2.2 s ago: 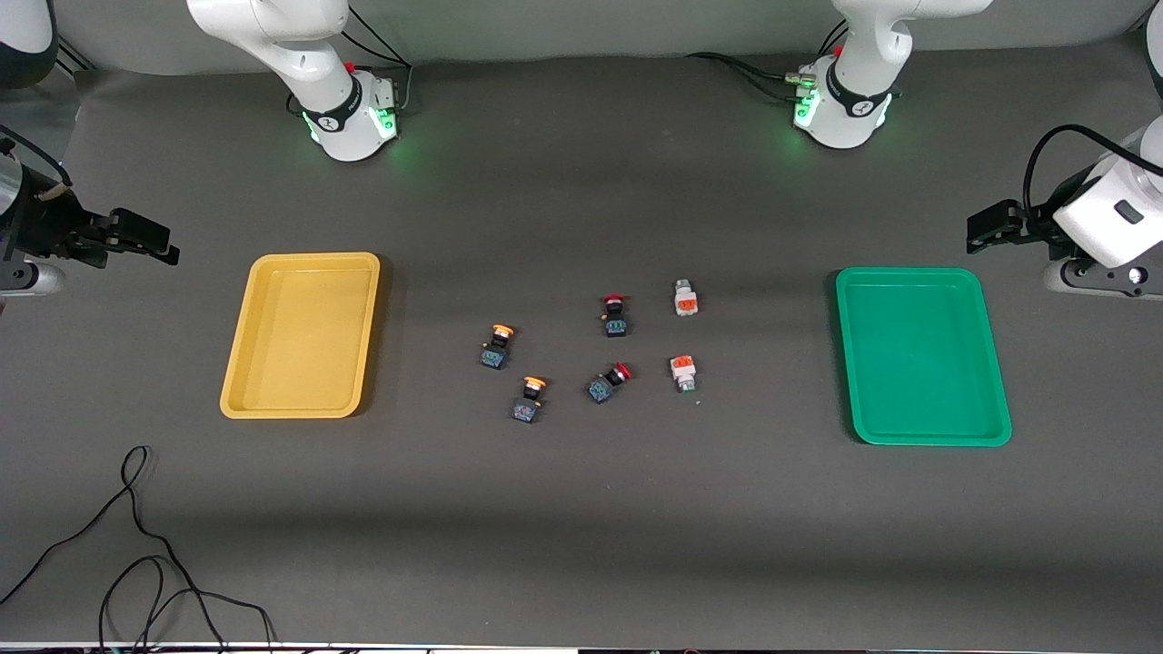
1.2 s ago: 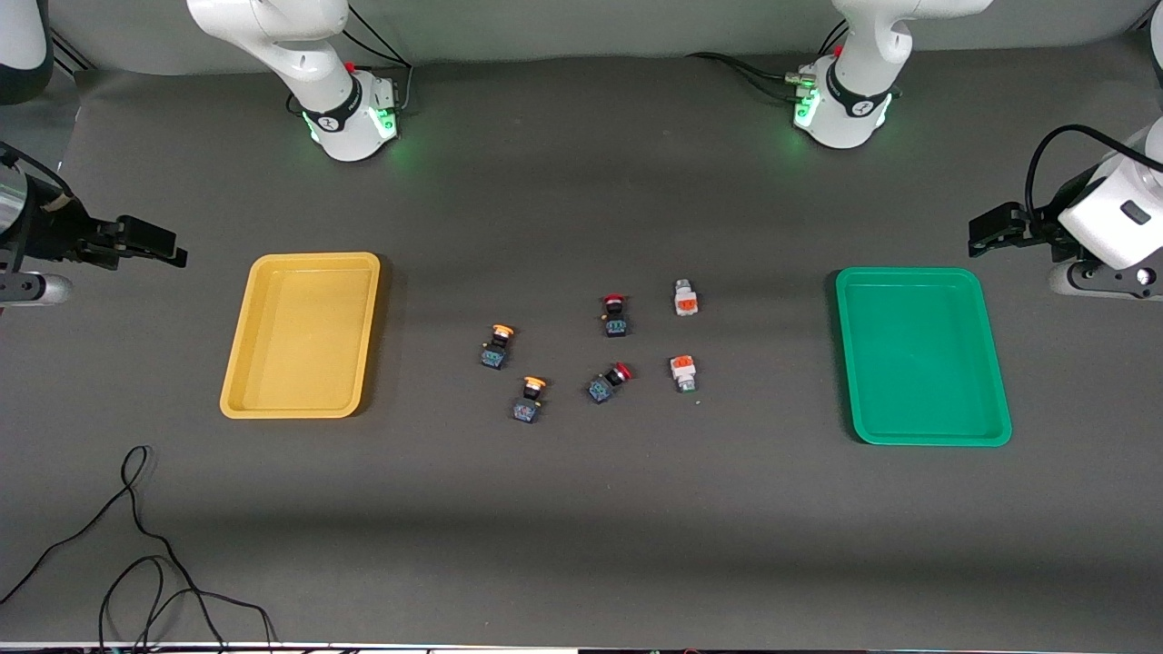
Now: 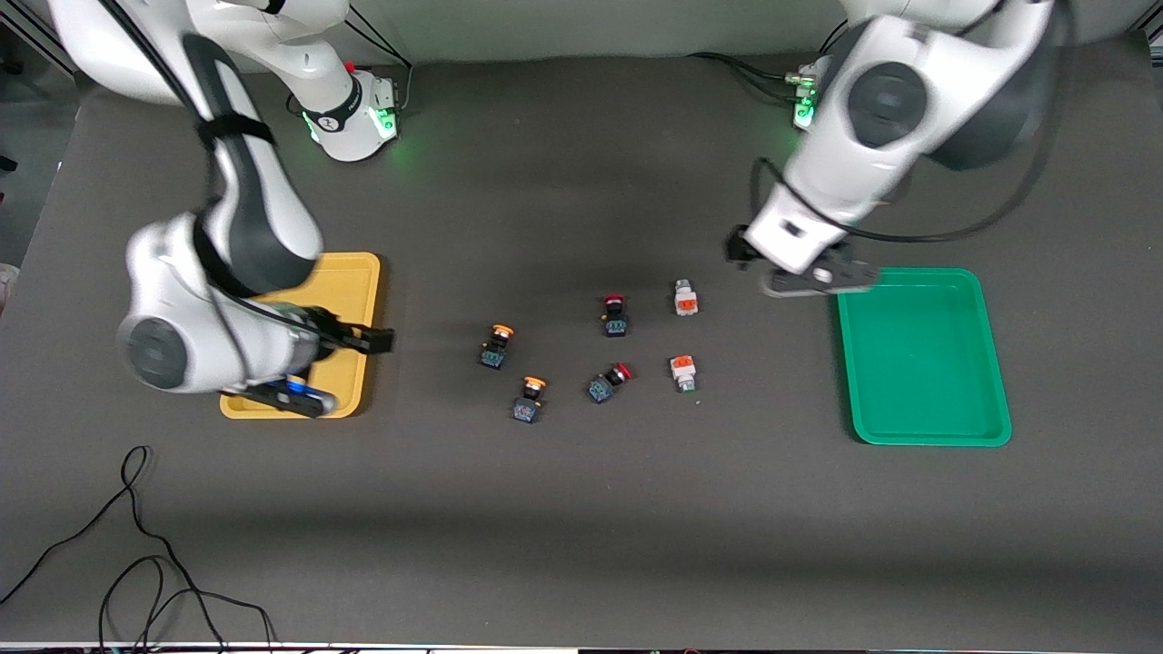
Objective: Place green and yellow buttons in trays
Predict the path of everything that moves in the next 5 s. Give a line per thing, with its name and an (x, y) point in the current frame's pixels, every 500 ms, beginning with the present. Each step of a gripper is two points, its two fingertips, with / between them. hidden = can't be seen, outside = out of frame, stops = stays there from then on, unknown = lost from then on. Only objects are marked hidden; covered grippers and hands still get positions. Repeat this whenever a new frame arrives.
yellow-capped black button: (498, 345) (498, 345) (498, 345) (466, 344) (424, 343) hidden hidden hidden hidden (285, 371) (285, 371)
white and orange button: (685, 298) (685, 298) hidden hidden hidden hidden hidden (943, 302) (916, 336) (892, 365) (892, 365)
robot's left gripper: (742, 264)/(804, 259) (679, 252)/(737, 245) (666, 295)/(715, 288) (663, 309)/(708, 303) (671, 307)/(694, 304) (694, 314)/(716, 309) (809, 299)/(835, 293) (952, 323)/(977, 320) (892, 365)/(914, 364) (877, 372)/(918, 371) (921, 374)/(979, 372)
robot's right gripper: (341, 321)/(392, 334) (429, 343)/(475, 359) (466, 347)/(509, 363) (491, 341)/(512, 348) (430, 335)/(436, 338) (309, 324)/(309, 324) (288, 336)/(298, 335) (282, 346)/(326, 345) (391, 344)/(439, 357) (467, 372)/(510, 392) (500, 377)/(541, 396)

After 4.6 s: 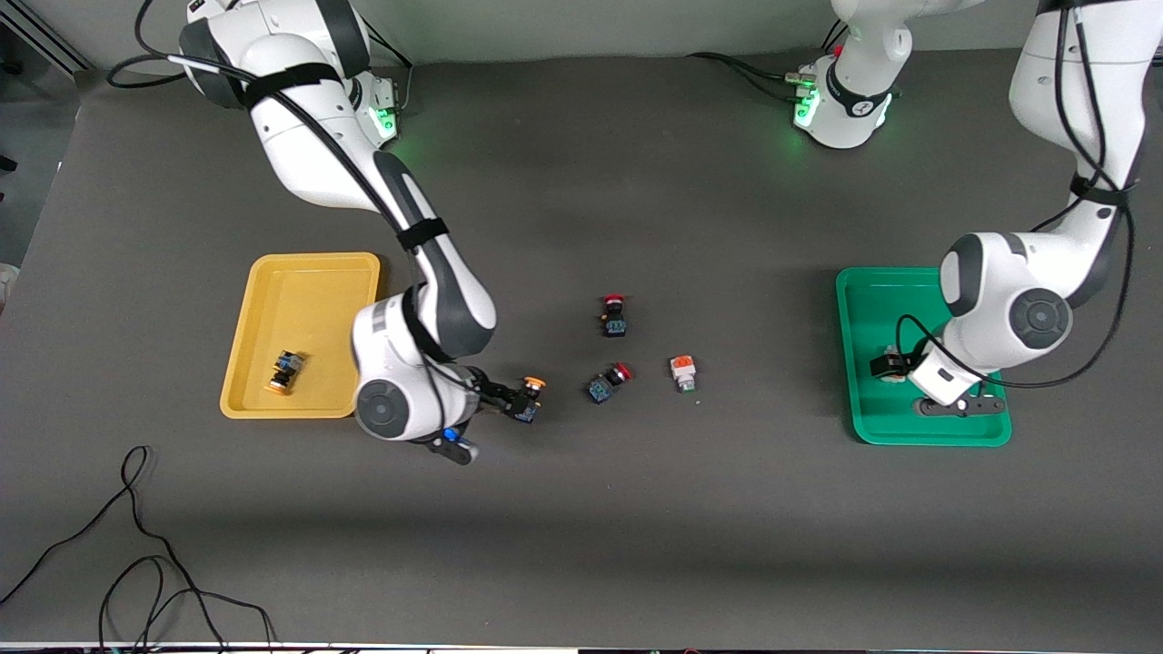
yellow-capped black button: (529, 400) (529, 400) (518, 418) (467, 474) (468, 473) (470, 473) (471, 472) (473, 466) (456, 440) (413, 399) (362, 360)
white and orange button: (683, 372) (683, 372) (683, 372) (683, 372) hidden hidden hidden (736, 356) (841, 354) (963, 354) (962, 361)
robot's left gripper: (879, 373)/(925, 371) (924, 375)/(984, 372) (827, 374)/(886, 368) (691, 361)/(746, 353) (671, 378)/(719, 369) (668, 377)/(712, 366) (672, 371)/(693, 365) (697, 374)/(719, 367) (837, 341)/(863, 336) (988, 351)/(1013, 350) (961, 361)/(984, 361)
robot's right gripper: (476, 372)/(519, 393) (502, 378)/(543, 396) (516, 391)/(530, 398) (444, 396)/(445, 396) (402, 435)/(420, 453) (456, 457)/(462, 507) (471, 453)/(461, 504) (484, 450)/(477, 486) (471, 434)/(471, 452) (409, 392)/(420, 407) (359, 361)/(375, 369)

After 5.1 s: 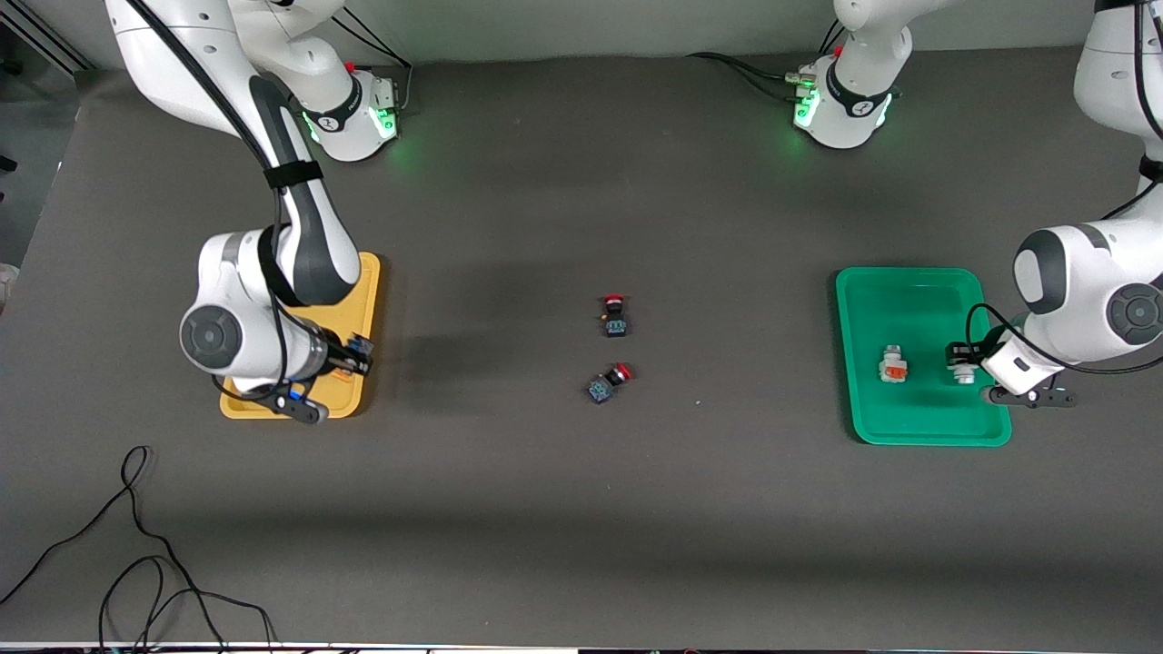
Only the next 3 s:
yellow-capped black button: (349, 351) (325, 342) stops
robot's left gripper: (952, 360)/(975, 361) (965, 359)/(1019, 361) (1053, 323)/(1122, 324) (1058, 264)/(1136, 268) (977, 251)/(1054, 255) stops
robot's right gripper: (350, 355)/(366, 361) (323, 341)/(338, 343) (306, 345)/(340, 350) (241, 344)/(292, 350) (184, 304)/(240, 306) (162, 279)/(225, 276) (127, 264)/(193, 253)

